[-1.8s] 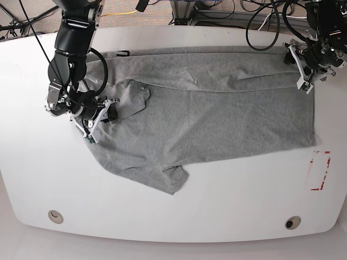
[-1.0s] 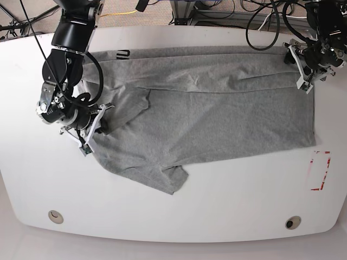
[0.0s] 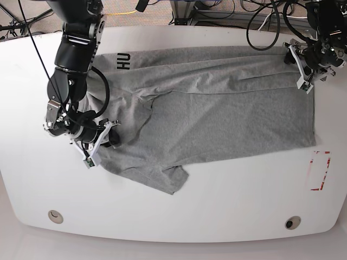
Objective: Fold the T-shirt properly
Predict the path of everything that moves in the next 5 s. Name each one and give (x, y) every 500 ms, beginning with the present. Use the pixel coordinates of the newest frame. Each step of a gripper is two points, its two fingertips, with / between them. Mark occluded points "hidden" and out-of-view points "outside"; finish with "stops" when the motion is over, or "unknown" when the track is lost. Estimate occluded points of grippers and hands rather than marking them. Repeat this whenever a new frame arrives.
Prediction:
robot's left gripper: (304, 76)/(288, 67) (304, 76)/(288, 67) (305, 85)/(288, 75) (298, 68)/(282, 59) (303, 72)/(287, 64) (303, 72)/(288, 64) (302, 72)/(286, 64) (310, 85)/(293, 75) (334, 103)/(315, 98) (342, 101)/(323, 97) (341, 102)/(323, 98)
robot's right gripper: (117, 144)/(114, 145) (110, 115)/(88, 125) (98, 85)/(91, 88) (96, 67)/(90, 69) (78, 66)/(73, 68) (62, 66)/(56, 68) (74, 72)/(67, 75) (77, 95)/(63, 100) (82, 139)/(63, 142) (103, 166)/(85, 168) (117, 163)/(100, 163)

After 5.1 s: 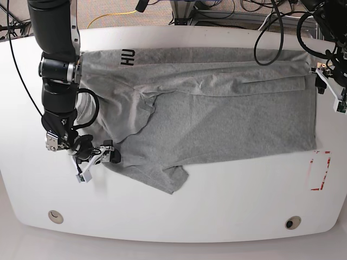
grey T-shirt with black lettering: (190, 109) (191, 109) (191, 109) (191, 109) (191, 109) (190, 110) (187, 116) (177, 109) (168, 101) (165, 91) (163, 87)
robot's left gripper: (341, 103)/(323, 98) (345, 127)/(327, 129) (336, 133)/(318, 140) (323, 141)/(304, 145) (306, 149)/(301, 150) (299, 153)/(298, 153) (297, 160)/(297, 160) (298, 149)/(297, 149) (300, 137)/(299, 137) (301, 116)/(300, 116) (307, 106)/(289, 98)
robot's right gripper: (117, 163)/(100, 163) (118, 161)/(113, 161) (118, 160)/(114, 160) (118, 161)/(115, 161) (118, 161)/(115, 161) (115, 166)/(114, 166) (106, 171)/(105, 171) (84, 161)/(83, 162) (68, 142)/(66, 143) (69, 110)/(68, 110) (81, 94)/(57, 101)

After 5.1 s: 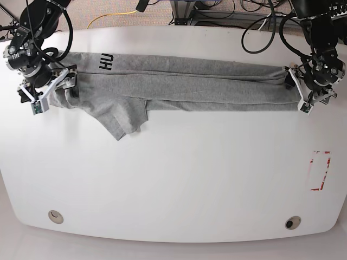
robot's left gripper: (308, 105)/(290, 96) (311, 124)/(292, 115) (294, 109)/(275, 99) (293, 102)/(275, 93) (284, 101)/(267, 91) (284, 101)/(267, 92) (285, 101)/(268, 92) (285, 101)/(268, 92) (285, 102)/(268, 92) (286, 102)/(269, 93) (322, 114)/(299, 109)
robot's right gripper: (77, 98)/(49, 105) (90, 128)/(69, 133) (124, 127)/(105, 133) (131, 127)/(126, 129) (101, 129)/(100, 130) (90, 110)/(89, 111) (79, 93)/(69, 96) (73, 87)/(49, 88) (93, 86)/(88, 86) (82, 85)/(77, 85) (82, 85)/(77, 86)

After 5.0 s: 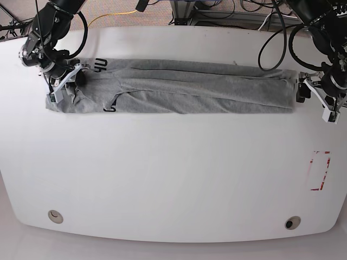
grey T-shirt with black lettering: (168, 88) (166, 88) (165, 88) (165, 89) (156, 90) (146, 91) (137, 92) stops
robot's left gripper: (322, 114)/(299, 109) (307, 99)/(288, 97) (287, 101)/(271, 98) (277, 108)/(274, 107) (237, 117)/(234, 115) (188, 114)/(185, 112) (180, 110)/(177, 108) (163, 110)/(161, 108) (159, 117)/(148, 104) (151, 135)/(138, 118) (217, 128)/(201, 117)
robot's right gripper: (82, 85)/(77, 86) (82, 85)/(76, 85) (81, 86)/(76, 86) (81, 86)/(76, 86) (81, 85)/(76, 86) (82, 85)/(76, 86) (84, 86)/(79, 86) (84, 86)/(79, 86) (84, 86)/(79, 86) (86, 86)/(81, 86) (94, 100)/(76, 101)

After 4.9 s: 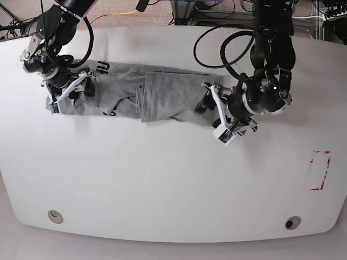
grey T-shirt with black lettering: (136, 93) (134, 92) (135, 92) (135, 93) (130, 95) (121, 109) (134, 113) (137, 113) (139, 114) (138, 114) (134, 115)
robot's left gripper: (208, 129)/(194, 117) (210, 120)/(195, 111) (213, 113)/(199, 105) (213, 114)/(198, 106) (204, 109)/(190, 100) (186, 114)/(173, 106) (176, 112)/(163, 105) (169, 108)/(156, 99) (188, 124)/(175, 113) (234, 121)/(219, 110) (243, 118)/(227, 109)
robot's right gripper: (88, 96)/(77, 97) (67, 110)/(47, 105) (47, 102)/(36, 91) (74, 96)/(60, 88) (67, 94)/(65, 93) (74, 115)/(70, 116) (113, 122)/(109, 124) (142, 116)/(120, 132) (152, 114)/(129, 137) (118, 131)/(96, 141) (148, 116)/(130, 126)

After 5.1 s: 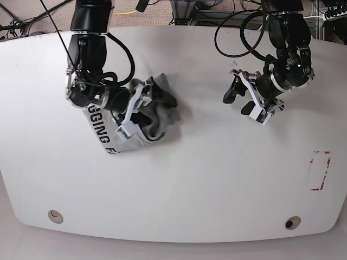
grey T-shirt with black lettering: (133, 115) (136, 114) (138, 113) (139, 113) (136, 113) (145, 114) (159, 115) (167, 115) (169, 116) (169, 118) (223, 132)
robot's left gripper: (242, 118)/(227, 109) (242, 118)/(227, 108) (193, 118)/(181, 103) (158, 115)/(145, 99) (173, 109)/(161, 97) (189, 138)/(177, 127) (196, 171)/(183, 158) (207, 169)/(192, 155) (186, 155)/(160, 138) (168, 127)/(145, 112) (226, 135)/(203, 123)
robot's right gripper: (165, 111)/(148, 123) (177, 106)/(157, 125) (117, 131)/(99, 141) (119, 155)/(110, 159) (118, 140)/(110, 144) (116, 121)/(107, 126) (146, 115)/(136, 121) (160, 117)/(150, 123) (104, 129)/(93, 132) (94, 126)/(84, 129) (94, 127)/(84, 130)

